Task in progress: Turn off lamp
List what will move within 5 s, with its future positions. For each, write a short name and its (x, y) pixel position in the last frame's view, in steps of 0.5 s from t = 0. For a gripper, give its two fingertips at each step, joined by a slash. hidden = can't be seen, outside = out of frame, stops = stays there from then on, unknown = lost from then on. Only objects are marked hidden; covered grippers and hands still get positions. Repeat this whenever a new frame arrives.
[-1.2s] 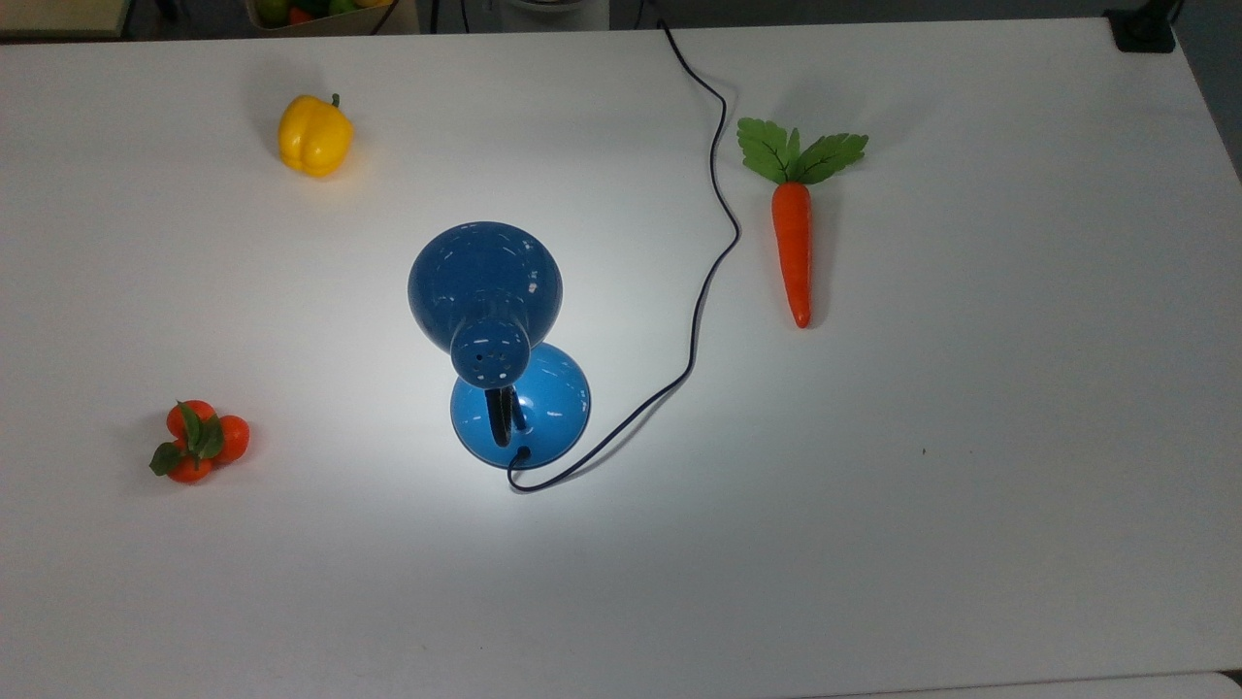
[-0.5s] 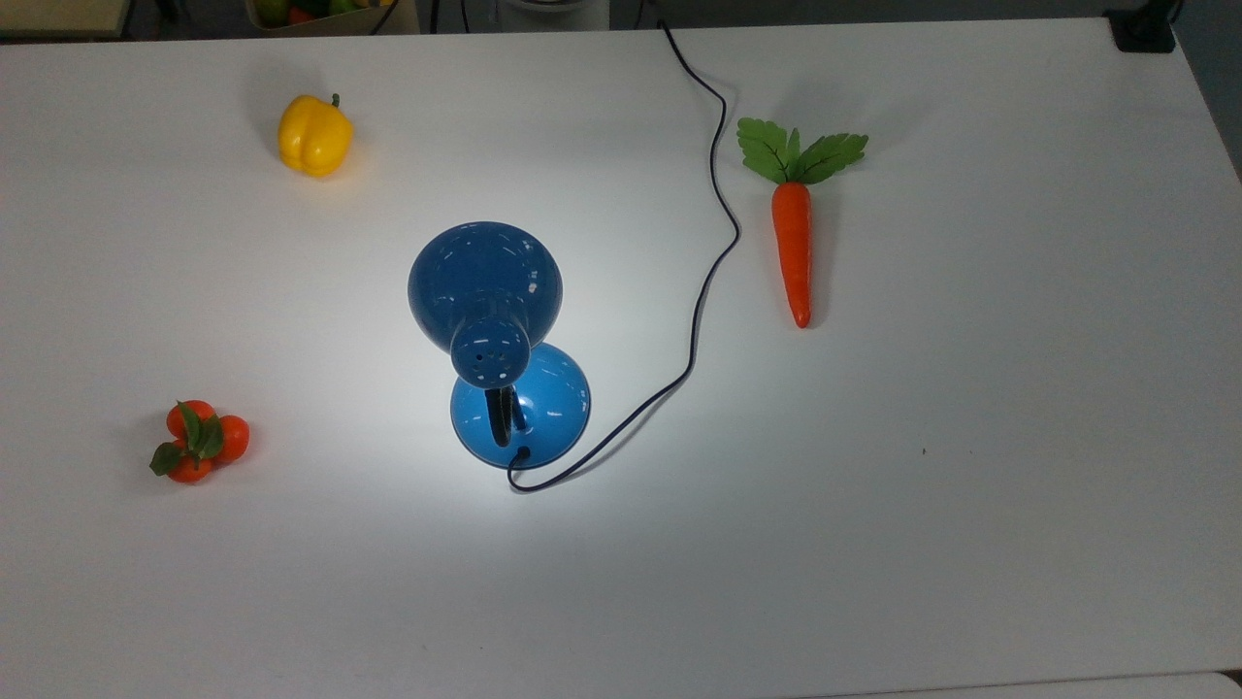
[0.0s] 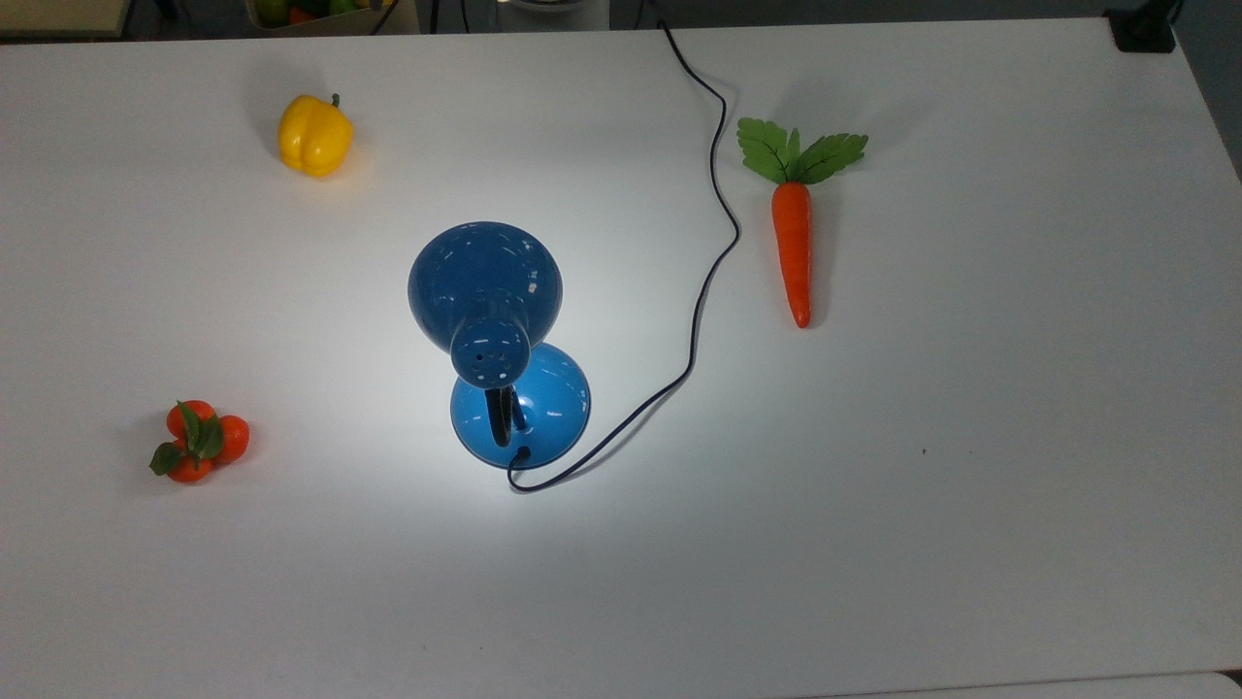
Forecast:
black robot gripper: outside (404, 30)/(464, 36) (430, 66)/(440, 66) (440, 152)/(451, 152) (457, 241)/(467, 241) (482, 310)/(492, 310) (504, 345)/(513, 345) (508, 356)/(518, 356) (508, 354)/(518, 354) (505, 324)/(514, 324) (493, 244)/(503, 244)

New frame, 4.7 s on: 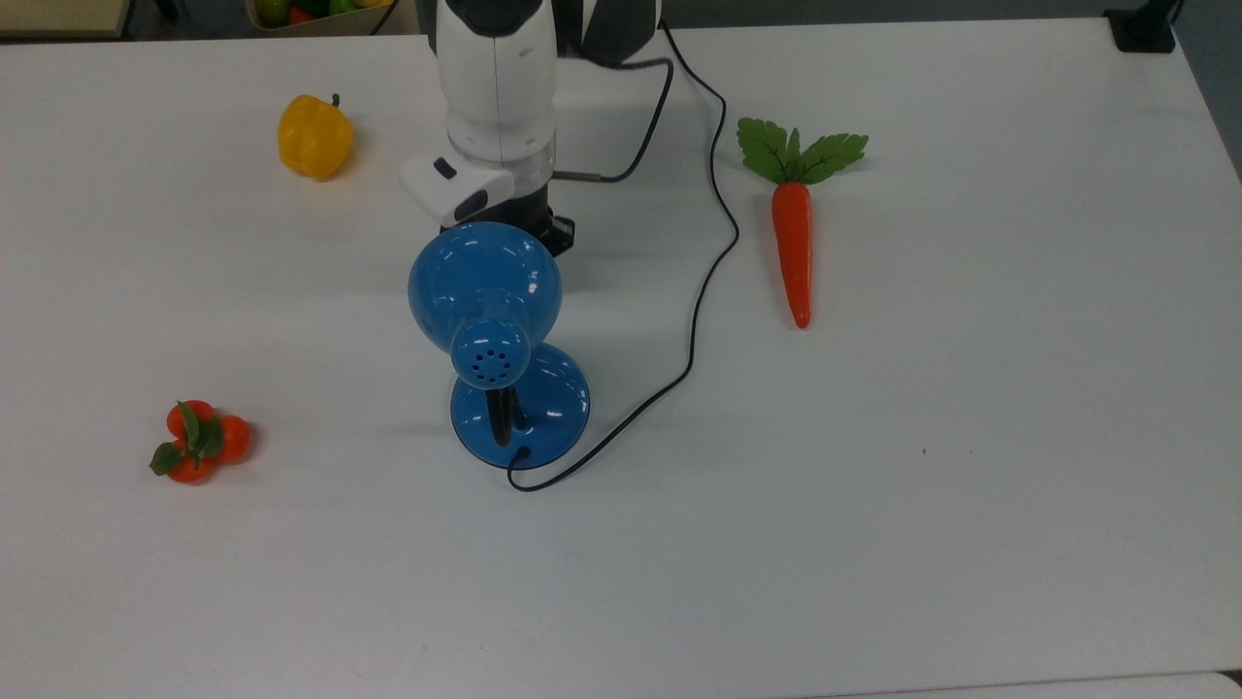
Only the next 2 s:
black robot gripper: (501, 297)/(510, 297) (486, 196)/(496, 196) (473, 104)/(483, 104) (455, 57)/(481, 59) (415, 33)/(509, 41)

